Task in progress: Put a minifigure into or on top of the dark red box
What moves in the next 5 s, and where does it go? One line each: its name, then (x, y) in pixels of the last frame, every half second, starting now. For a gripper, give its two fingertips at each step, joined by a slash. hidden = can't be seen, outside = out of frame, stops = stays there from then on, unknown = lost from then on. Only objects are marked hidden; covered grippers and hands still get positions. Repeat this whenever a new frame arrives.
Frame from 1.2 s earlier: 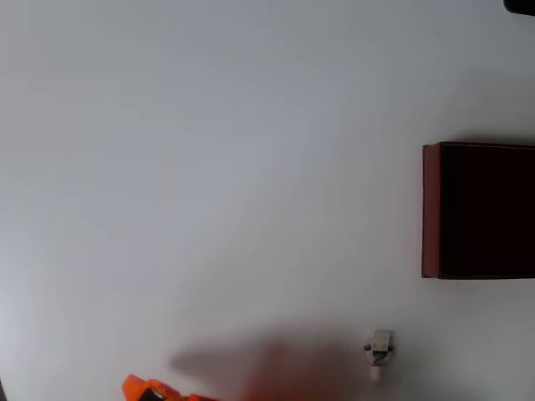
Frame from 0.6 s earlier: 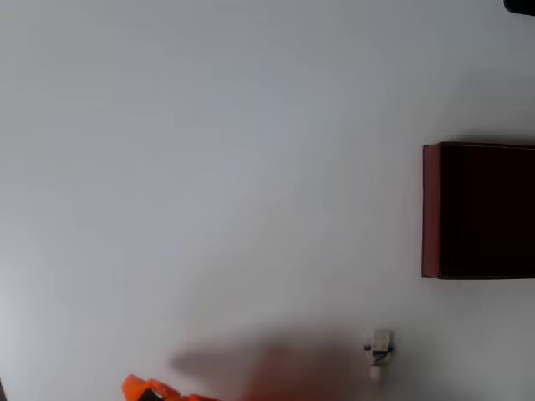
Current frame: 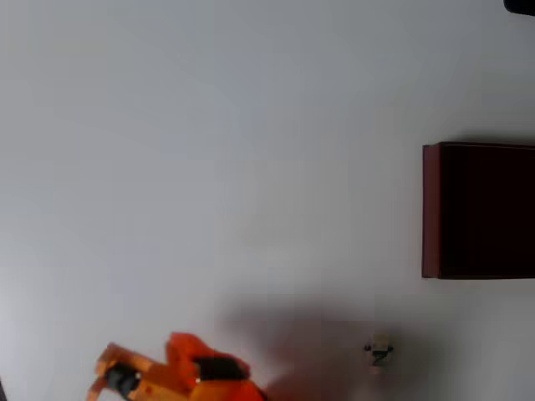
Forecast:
white minifigure: (379, 355) (379, 355) hidden hidden hidden hidden hidden (378, 343) (391, 267) hidden hidden
orange robot gripper: (171, 343)/(184, 336) (293, 328)/(323, 319) (352, 322)/(390, 322) (362, 329)/(400, 330) (365, 340)/(401, 342) (366, 349)/(400, 351) (365, 351)/(398, 354) (369, 345)/(393, 349) (377, 278)/(403, 285) (376, 287)/(400, 292) (379, 265)/(403, 269)

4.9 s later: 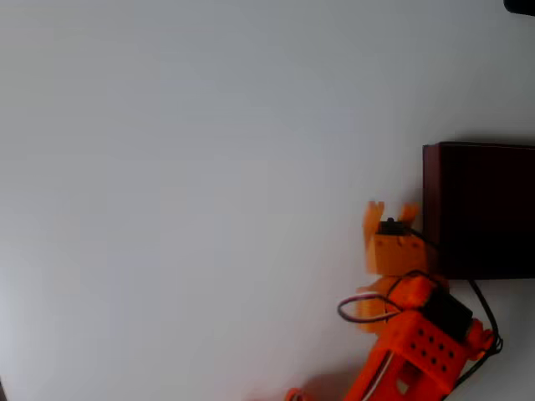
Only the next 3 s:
orange robot gripper: (379, 267)/(402, 272) (382, 257)/(405, 261) (385, 246)/(409, 251) (393, 236)/(417, 241) (423, 227)/(448, 231) (446, 220)/(472, 220) (385, 237)/(406, 218)

